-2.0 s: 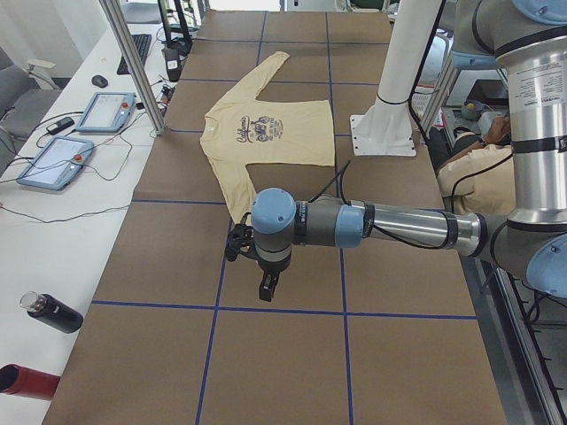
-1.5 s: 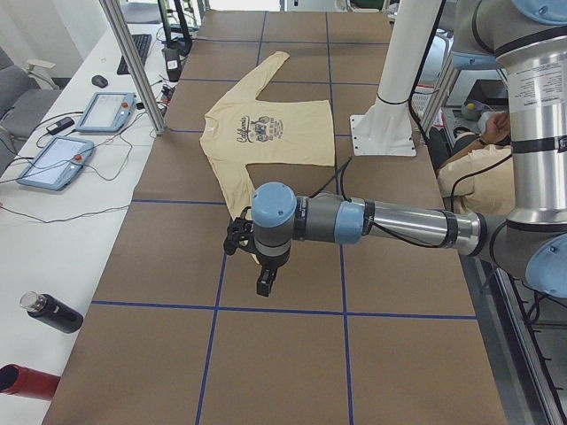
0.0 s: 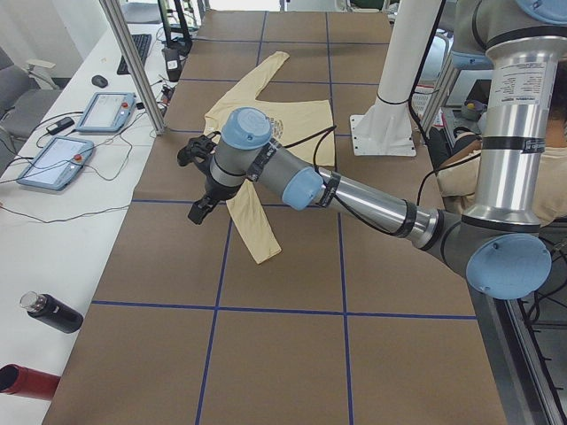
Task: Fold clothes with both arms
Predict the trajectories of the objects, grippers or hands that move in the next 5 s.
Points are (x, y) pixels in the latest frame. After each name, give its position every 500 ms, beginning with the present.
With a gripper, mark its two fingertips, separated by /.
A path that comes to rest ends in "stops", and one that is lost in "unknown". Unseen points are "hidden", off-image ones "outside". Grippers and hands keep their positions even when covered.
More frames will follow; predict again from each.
robot's right gripper: (288, 4)/outside (287, 13)/(283, 7) (284, 38)/(284, 31) (282, 52)/(282, 46) (282, 56)/(283, 51) (282, 57)/(283, 53) (282, 56)/(282, 55) (282, 55)/(282, 55) (275, 49)/(275, 49) (251, 55)/(252, 55) (243, 69)/(243, 69)

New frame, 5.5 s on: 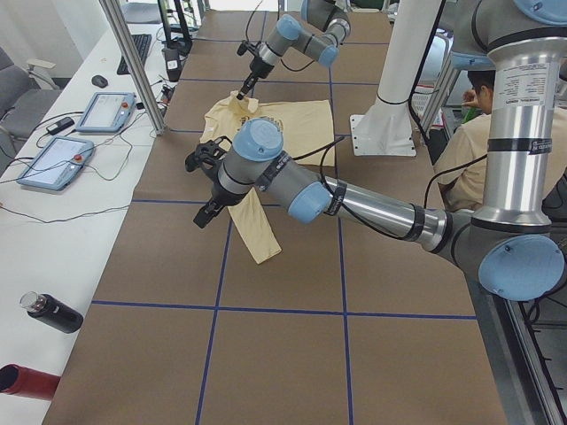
robot's left gripper: (202, 223)/(225, 202) (203, 225)/(226, 204) (205, 226)/(227, 205) (206, 225)/(229, 203) (219, 217)/(242, 199) (240, 221)/(258, 201) (251, 223)/(265, 203) (262, 233)/(272, 213) (261, 250)/(269, 232) (261, 254)/(268, 238) (263, 254)/(270, 239)
robot's right gripper: (239, 99)/(239, 99) (233, 120)/(233, 120) (227, 129)/(231, 123) (222, 123)/(233, 112) (229, 90)/(237, 79) (252, 48)/(252, 38) (273, 20)/(269, 12) (290, 4)/outside stops

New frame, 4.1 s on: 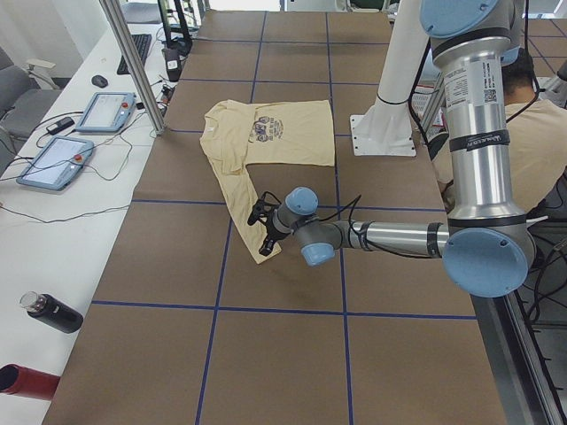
yellow long-sleeved shirt: (260, 149) (260, 149) (260, 149) (260, 149) (260, 148) (260, 146) (260, 144) (261, 141) (263, 137) (264, 133) (264, 132)
robot's left gripper: (261, 251)/(269, 234) (261, 254)/(268, 238) (263, 255)/(270, 239) (265, 256)/(270, 244) (266, 253)/(269, 247) (268, 241)/(268, 240) (268, 215)/(268, 215) (254, 155)/(254, 155) (243, 108)/(243, 107) (240, 84)/(241, 84) (251, 84)/(252, 84)

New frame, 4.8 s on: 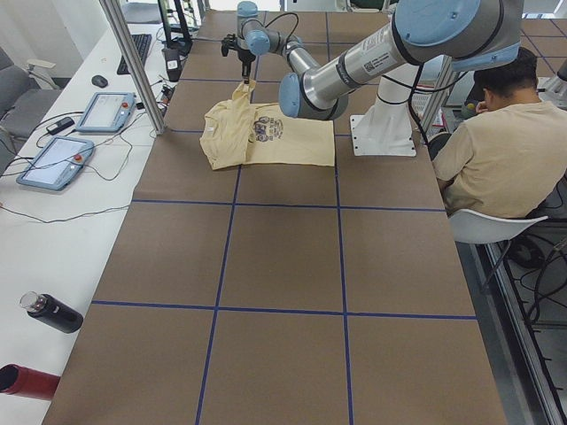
robot's left gripper: (246, 84)/(246, 83) (253, 86)/(253, 85) (250, 90)/(250, 89) (246, 95)/(247, 89) (248, 101)/(253, 87) (258, 125)/(265, 110) (275, 141)/(283, 124) (294, 151)/(300, 133) (317, 159)/(320, 141) (325, 164)/(327, 148) (332, 166)/(333, 155)
robot's right gripper: (295, 4)/outside (295, 4)/outside (294, 4)/outside (294, 4)/outside (290, 1)/outside (288, 11)/(288, 5) (295, 31)/(296, 26) (305, 56)/(308, 49) (315, 70)/(317, 63) (316, 79)/(318, 70) (316, 81)/(318, 72)

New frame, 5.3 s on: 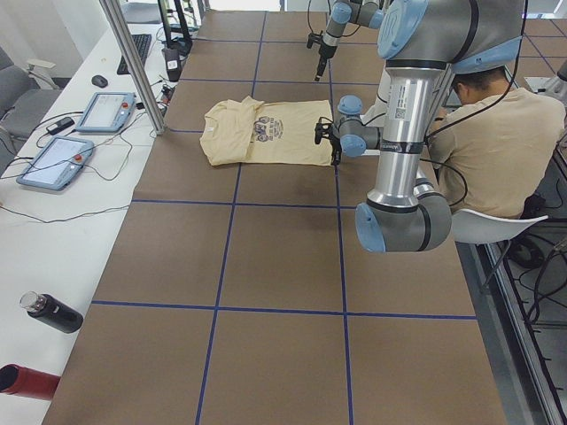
yellow long-sleeved shirt: (265, 133) (265, 133) (265, 133) (265, 133) (265, 132) (265, 132) (265, 132) (265, 132) (265, 131) (270, 130) (286, 128)
robot's left gripper: (332, 165)/(333, 156) (332, 167)/(333, 159) (332, 166)/(333, 160) (332, 162)/(332, 162) (332, 160)/(332, 160) (333, 157)/(333, 157) (333, 157)/(333, 157) (333, 157)/(333, 157) (333, 156)/(333, 156) (333, 154)/(333, 154) (338, 142)/(338, 142)
robot's right gripper: (316, 82)/(318, 72) (316, 82)/(318, 72) (316, 82)/(318, 72) (317, 83)/(319, 73) (317, 94)/(319, 86) (320, 101)/(321, 96) (324, 103)/(324, 98) (327, 105)/(328, 100) (327, 104)/(327, 101) (324, 101)/(324, 101) (330, 88)/(330, 88)

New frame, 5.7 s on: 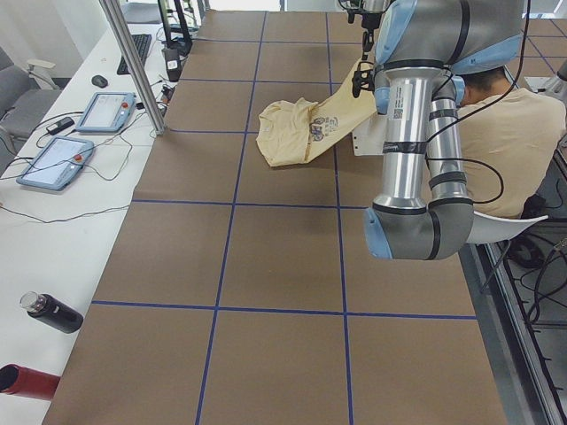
yellow long-sleeved shirt: (311, 125) (305, 131) (300, 133) (294, 132) (291, 132) stops
robot's left gripper: (380, 112)/(380, 112) (352, 131)/(352, 131) (312, 133)/(312, 132) (286, 131)/(286, 131) (266, 145)/(266, 145) (261, 157)/(261, 157) (259, 157)/(261, 150) (271, 155)/(277, 138) (301, 160)/(305, 142) (312, 164)/(315, 148) (312, 164)/(314, 152)
robot's right gripper: (363, 61)/(363, 61) (336, 78)/(336, 78) (306, 76)/(306, 76) (285, 79)/(286, 79) (270, 91)/(270, 91) (268, 94)/(268, 94) (265, 95)/(267, 91) (266, 89)/(269, 79) (272, 85)/(274, 76) stops

